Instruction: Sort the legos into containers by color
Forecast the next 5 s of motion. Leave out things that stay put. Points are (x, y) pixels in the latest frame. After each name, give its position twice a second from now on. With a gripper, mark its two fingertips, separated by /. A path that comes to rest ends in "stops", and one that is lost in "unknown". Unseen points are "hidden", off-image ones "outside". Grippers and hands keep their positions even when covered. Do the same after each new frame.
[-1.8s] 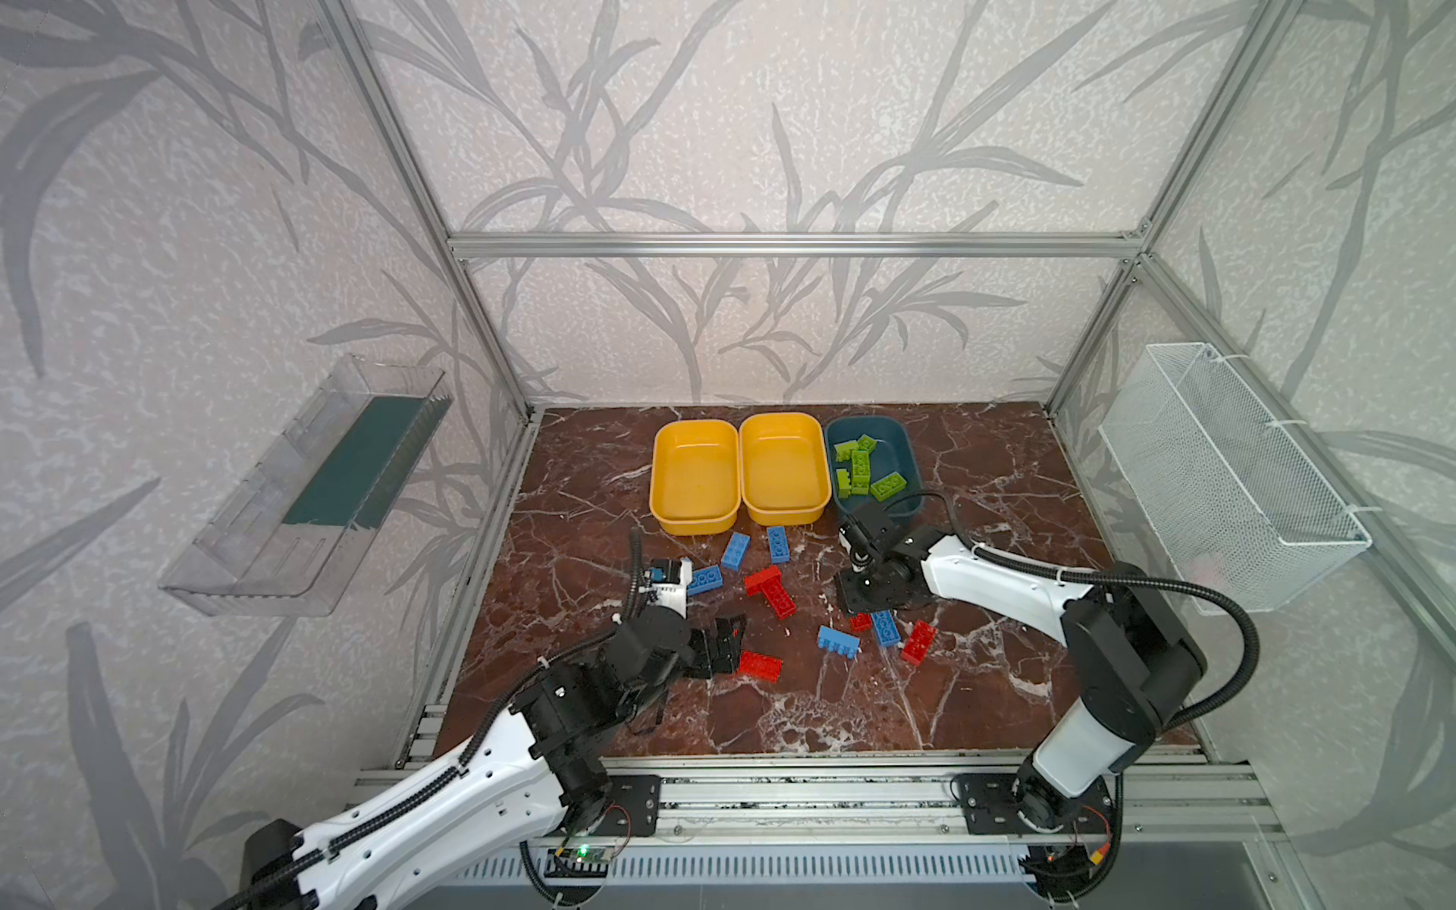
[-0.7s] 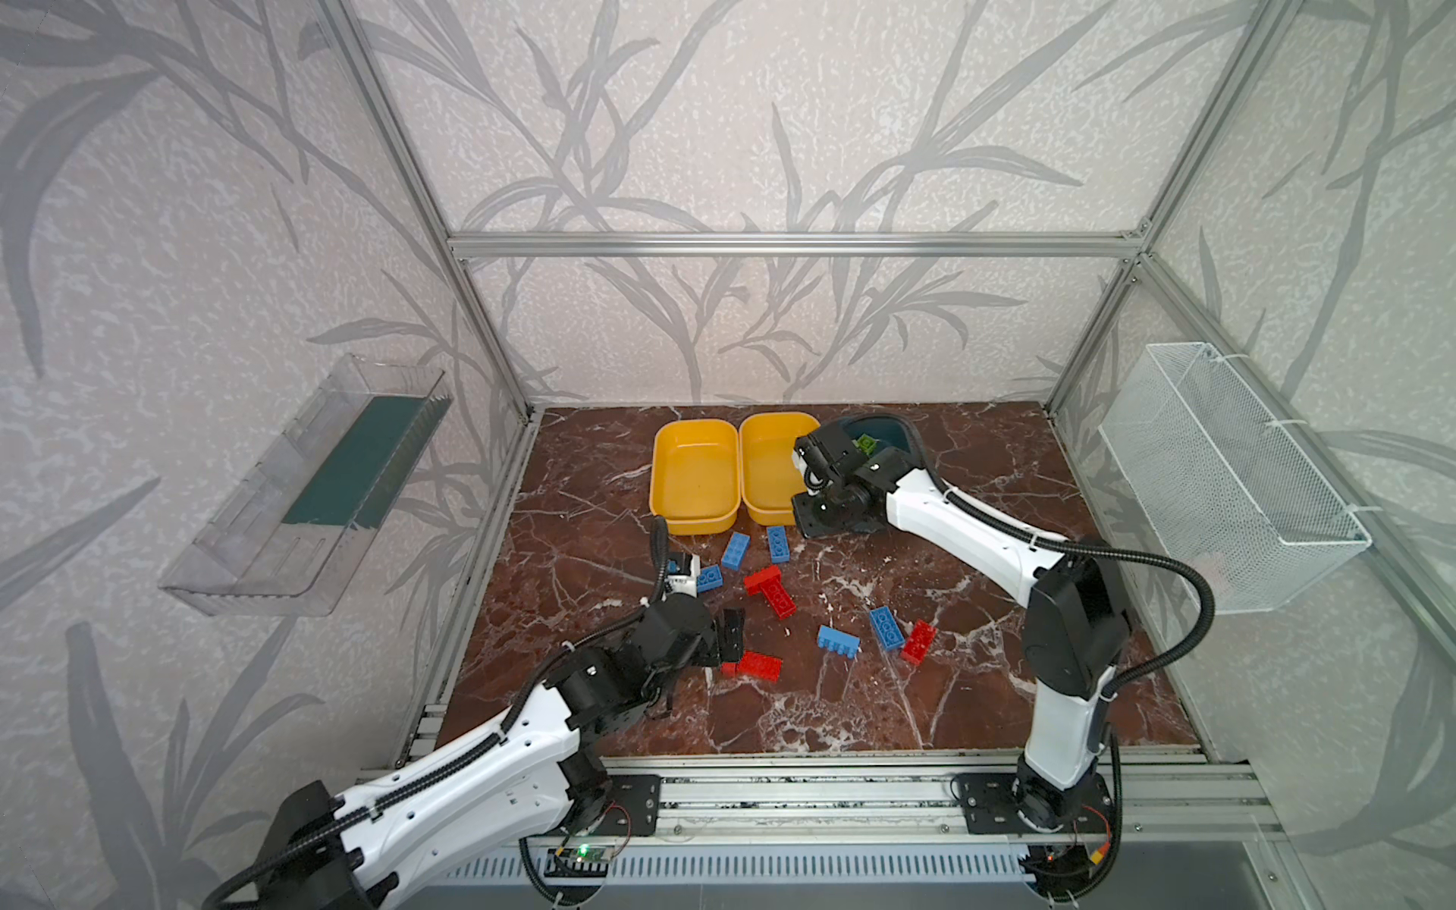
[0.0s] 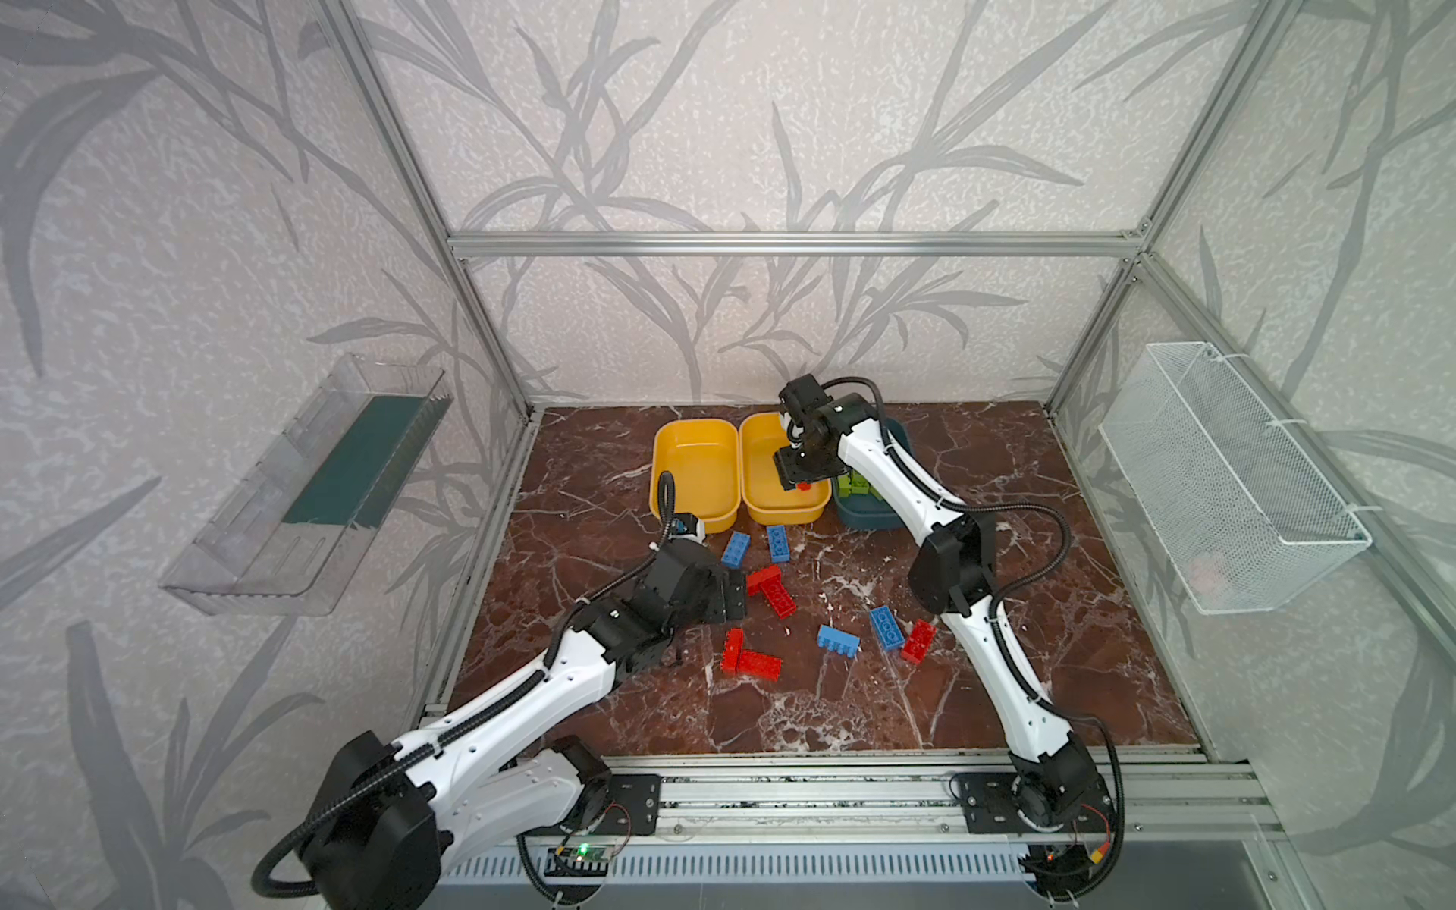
red lego brick: (778, 601) (778, 601) hidden hidden hidden hidden (778, 473) stops
robot's left gripper: (689, 583)/(744, 581) (687, 592)/(741, 588) (668, 622)/(718, 614) (666, 626)/(717, 617) (674, 617)/(727, 609) (683, 591)/(738, 586) (705, 575)/(758, 576) (719, 569)/(770, 576) (745, 565)/(787, 580) (763, 580)/(784, 588) (763, 589)/(773, 592)
robot's right gripper: (779, 483)/(809, 474) (778, 561)/(809, 548) (768, 608)/(798, 593) (772, 613)/(787, 606) (777, 576)/(791, 568) (789, 479)/(803, 475) (770, 476)/(807, 465) (818, 521)/(867, 508) (861, 567)/(909, 553) (869, 576)/(918, 562) (872, 576)/(921, 562)

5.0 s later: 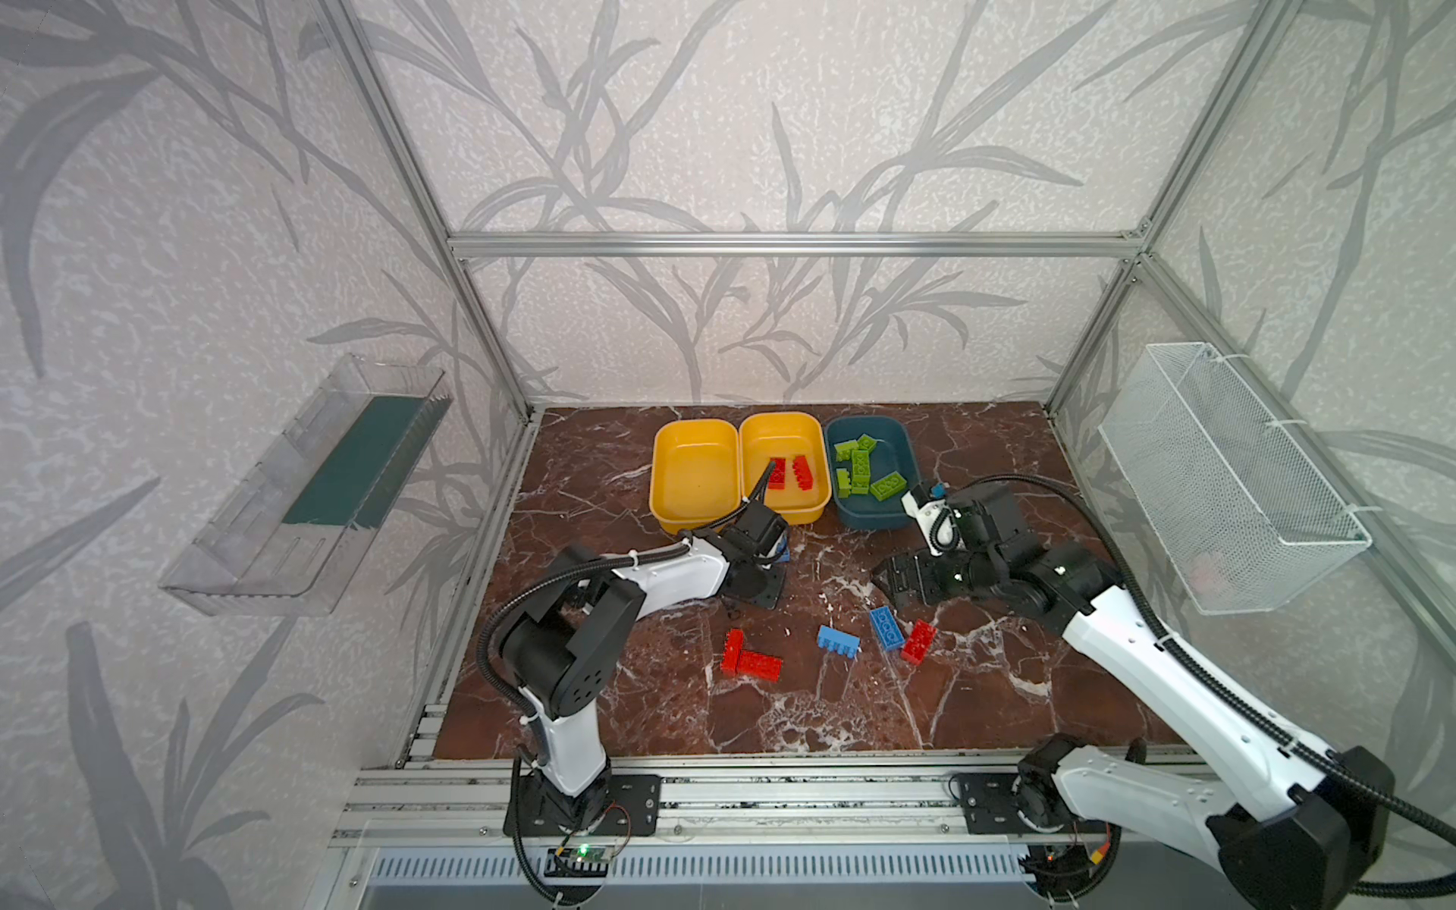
red lego brick: (733, 651) (733, 651) (733, 651) (733, 651) (733, 651) (733, 651) (733, 651) (755, 599) (771, 504) hidden hidden
robot's left gripper: (763, 589)/(773, 592) (786, 497)/(797, 500) (759, 468)/(775, 468) (747, 488)/(777, 488) (724, 625)/(757, 628) (720, 632)/(752, 633) (722, 645)/(745, 645) (739, 612)/(749, 613) (764, 482)/(774, 482) (765, 461)/(793, 458) (731, 514)/(775, 511)
robot's right gripper: (872, 576)/(921, 562) (880, 581)/(929, 566) (885, 587)/(934, 574) (885, 592)/(933, 579) (882, 621)/(928, 606) (876, 636)/(923, 618) (876, 634)/(925, 617) (879, 632)/(928, 614) (886, 615)/(938, 597) (886, 604)/(936, 589) (884, 617)/(932, 600)

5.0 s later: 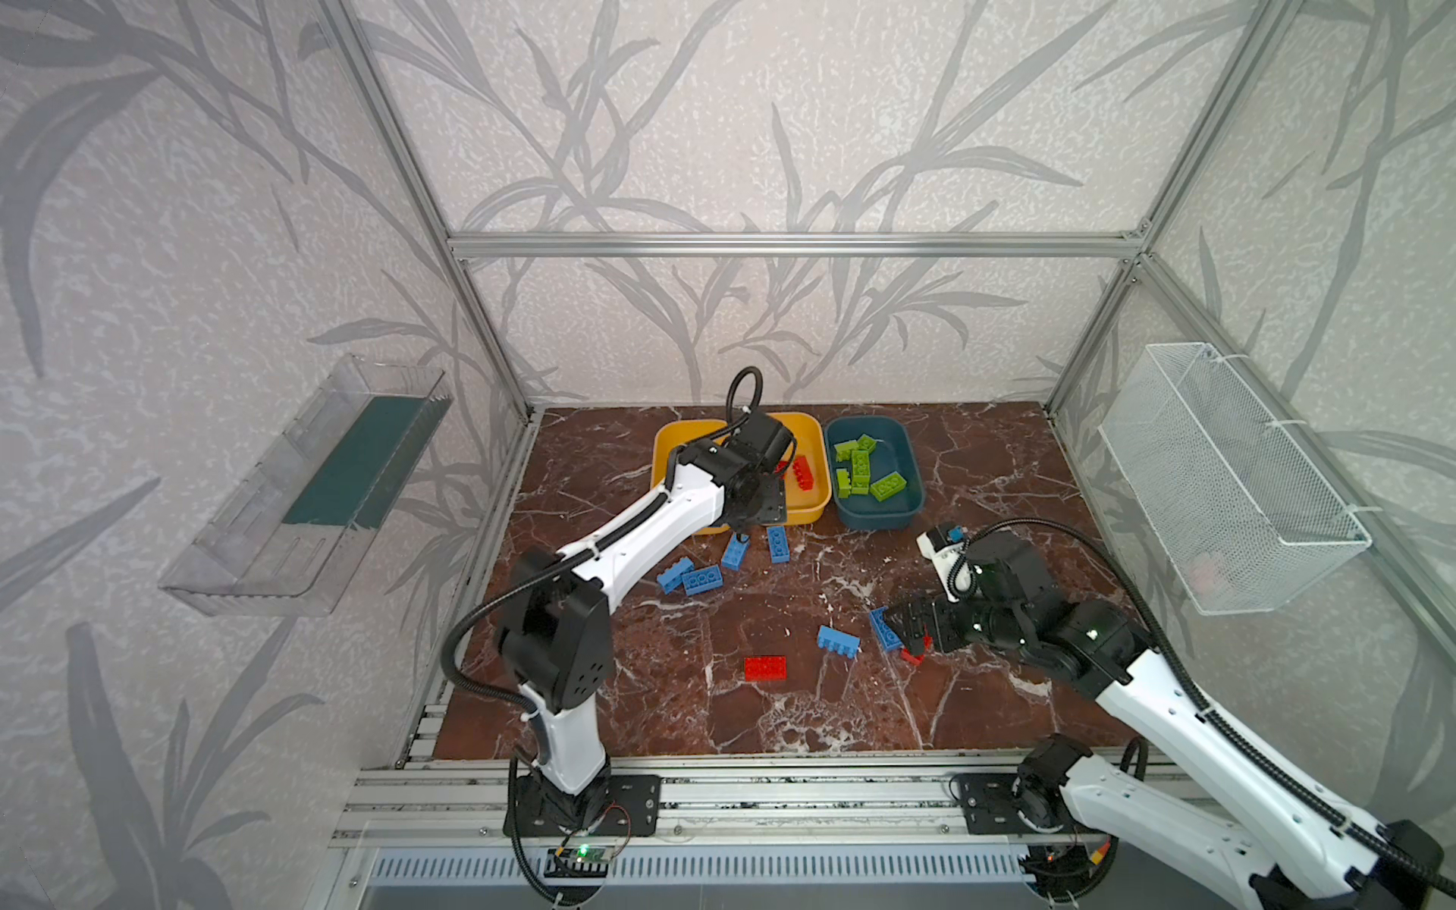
red lego brick: (764, 667) (764, 667) hidden hidden hidden hidden (789, 464) hidden (792, 469) stops
robot's left gripper: (732, 513)/(775, 510) (729, 630)/(787, 634) (741, 660)/(798, 659) (746, 673)/(785, 672) (754, 643)/(791, 643) (753, 511)/(787, 507) (773, 460)/(816, 454) (756, 479)/(806, 473) (701, 556)/(757, 548) (673, 584)/(730, 573) (668, 588)/(725, 577)
robot's right gripper: (884, 617)/(932, 599) (890, 635)/(937, 617) (894, 642)/(942, 624) (895, 647)/(944, 629) (897, 644)/(946, 627) (893, 629)/(944, 613) (893, 618)/(946, 605) (897, 610)/(952, 600) (910, 634)/(953, 635) (911, 628)/(949, 637) (909, 629)/(940, 639)

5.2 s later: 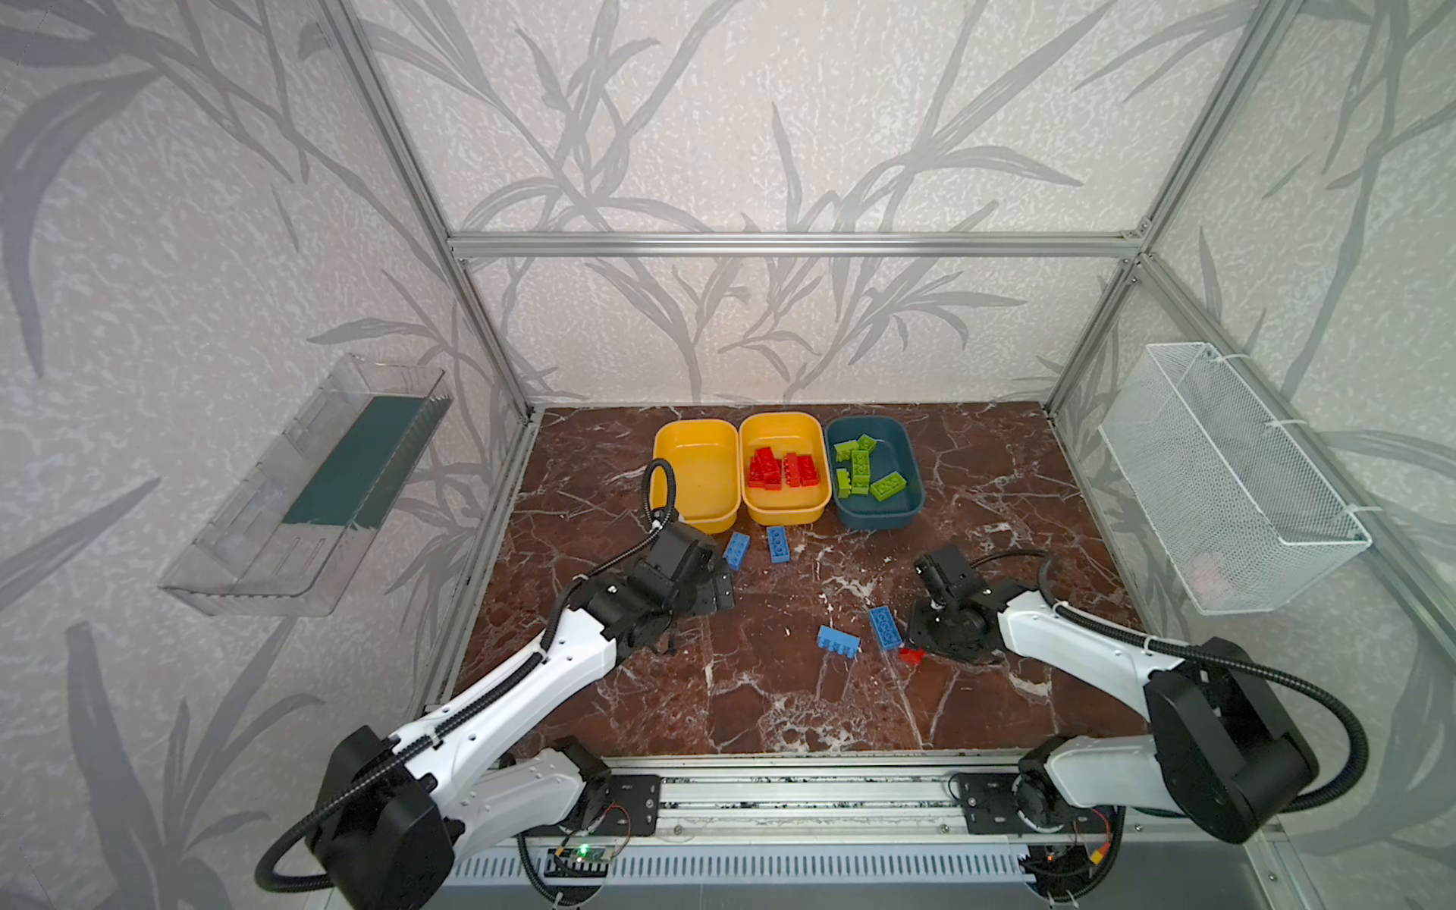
red lego brick: (919, 646) (919, 646) (874, 546) (818, 489) (799, 484) (792, 498) stops
robot's left gripper: (668, 588)/(726, 577) (666, 587)/(724, 577) (667, 588)/(724, 577) (653, 586)/(711, 573) (640, 584)/(696, 568) (638, 575)/(692, 560) (646, 587)/(696, 568) (659, 574)/(693, 561) (673, 570)/(682, 567) (678, 502)/(688, 499) (685, 472)/(708, 466)
robot's right gripper: (908, 635)/(934, 643) (910, 628)/(923, 632) (863, 529)/(874, 531) (803, 461)/(814, 462) (774, 450)/(807, 449) (793, 501)/(835, 492) (841, 546)/(888, 536) (848, 560)/(896, 550) (856, 562)/(906, 551) (845, 567)/(891, 557) (836, 571)/(881, 560)

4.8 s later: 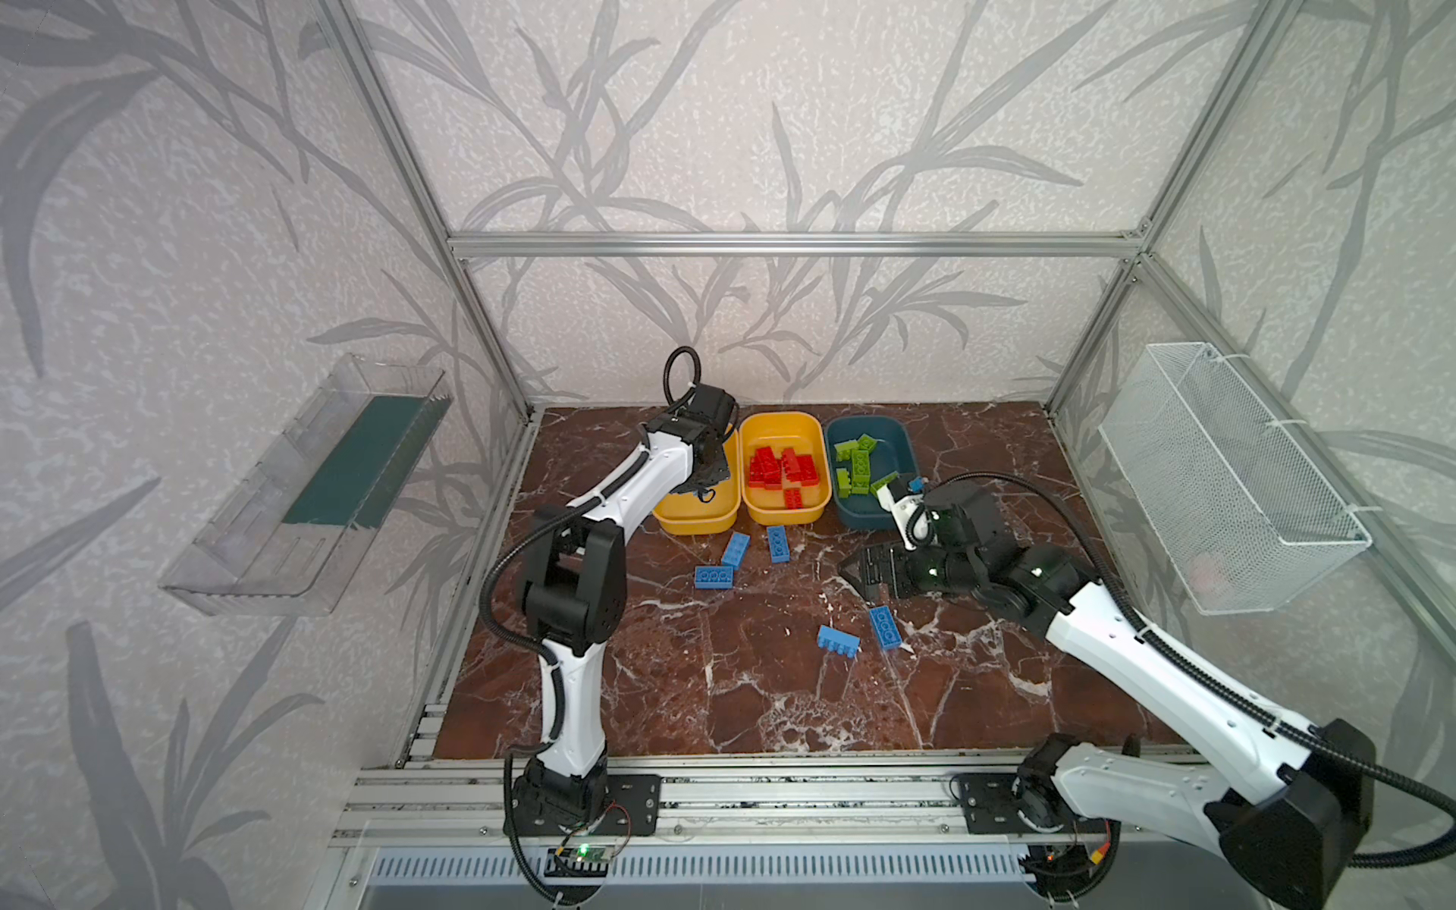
blue lego brick: (735, 551) (735, 551) (735, 551) hidden hidden hidden hidden (723, 487) stops
robot's left gripper: (689, 477)/(699, 475) (680, 478)/(709, 471) (692, 544)/(726, 542) (712, 553)/(744, 556) (725, 555)/(745, 557) (741, 558)/(757, 560) (713, 481)/(728, 480) (690, 475)/(727, 472) (672, 534)/(713, 525) (695, 595)/(736, 574) (702, 592)/(747, 565)
robot's right gripper: (839, 569)/(885, 559) (835, 572)/(880, 560) (835, 586)/(880, 570) (854, 595)/(903, 579) (865, 598)/(916, 583) (867, 601)/(918, 587) (866, 601)/(917, 587) (856, 595)/(907, 579) (848, 592)/(899, 576) (855, 606)/(903, 590) (856, 609)/(906, 592)

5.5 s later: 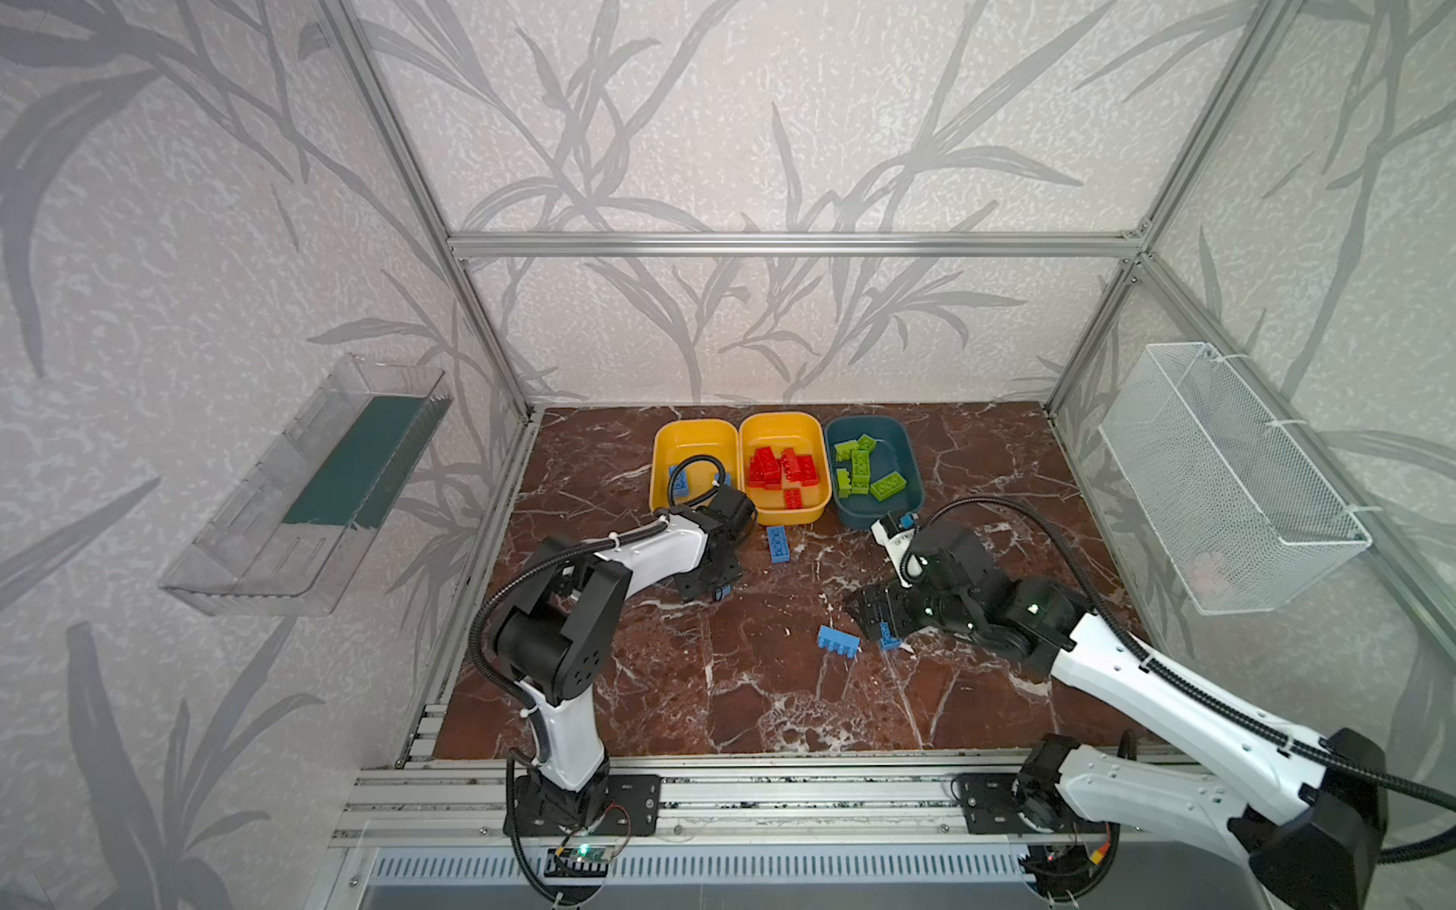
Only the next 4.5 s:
blue lego brick: (712, 585) (703, 591) (712, 491) (711, 486) stops
robot's left gripper: (695, 589)/(723, 576) (692, 592)/(706, 587) (688, 476)/(702, 472) (679, 465)/(713, 455) (692, 518)/(731, 505) (745, 558)/(787, 552) (763, 550)/(803, 545) (772, 545)/(796, 543) (759, 561)/(773, 560) (714, 520)/(730, 517)
robot's right gripper: (844, 605)/(893, 584) (849, 601)/(899, 580) (859, 606)/(909, 584) (848, 598)/(898, 576) (847, 593)/(896, 573) (867, 612)/(916, 594) (881, 614)/(931, 597) (877, 613)/(927, 594) (878, 614)/(928, 595) (852, 600)/(902, 581)

